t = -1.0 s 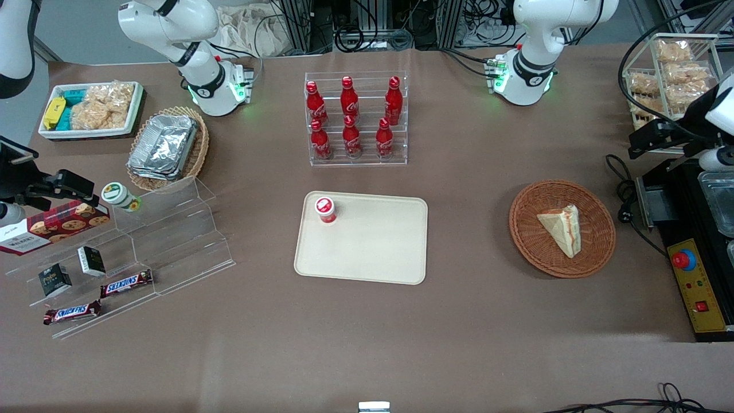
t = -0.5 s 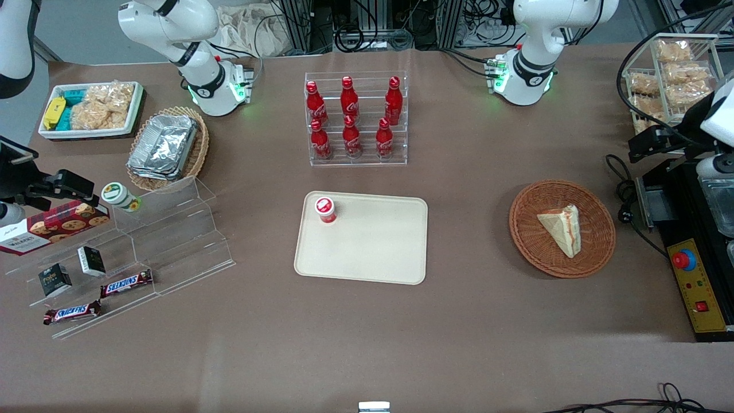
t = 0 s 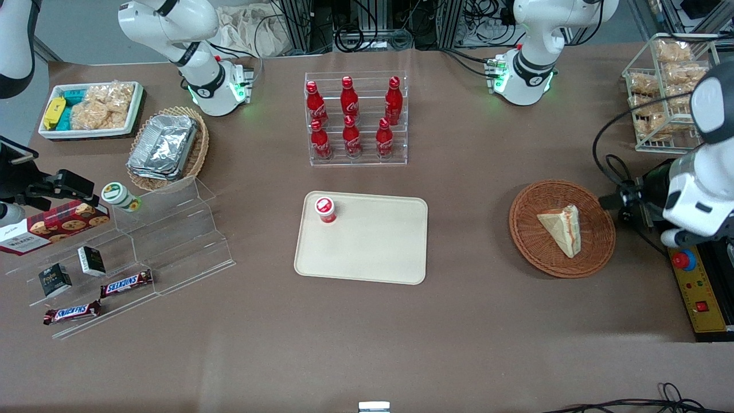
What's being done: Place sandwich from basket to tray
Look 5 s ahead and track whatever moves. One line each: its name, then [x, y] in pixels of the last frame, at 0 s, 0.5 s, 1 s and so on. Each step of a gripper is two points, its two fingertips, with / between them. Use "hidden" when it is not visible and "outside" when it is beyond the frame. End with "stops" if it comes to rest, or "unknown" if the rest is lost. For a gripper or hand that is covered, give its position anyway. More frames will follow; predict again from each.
triangular wrapped sandwich: [563, 228] [563, 228] [563, 228] [563, 228] [567, 236] [568, 193] hidden hidden hidden hidden hidden
gripper: [604, 209]/[643, 198] [583, 239]/[611, 224] [562, 239]/[584, 223] [556, 236]/[572, 225] [566, 238]/[572, 234] [599, 190]/[607, 187] [490, 157]/[500, 154] [418, 216]/[426, 214] [406, 240]/[413, 238] [398, 240]/[411, 236] [384, 246]/[414, 235]

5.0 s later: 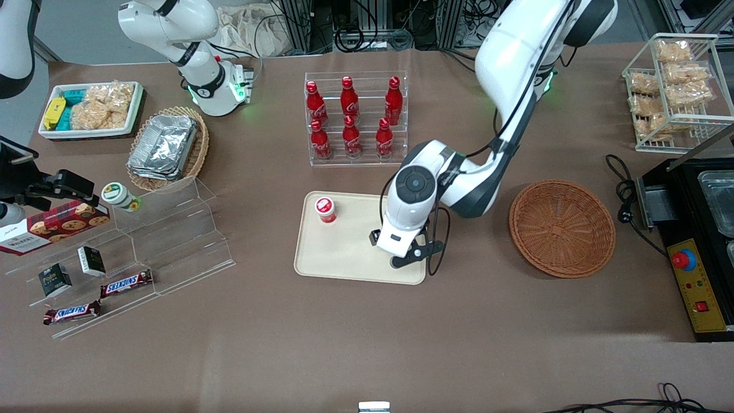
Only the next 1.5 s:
gripper: [384, 246]/[414, 235] [441, 224]/[474, 204] [554, 192]/[595, 176] [640, 180]/[685, 171]

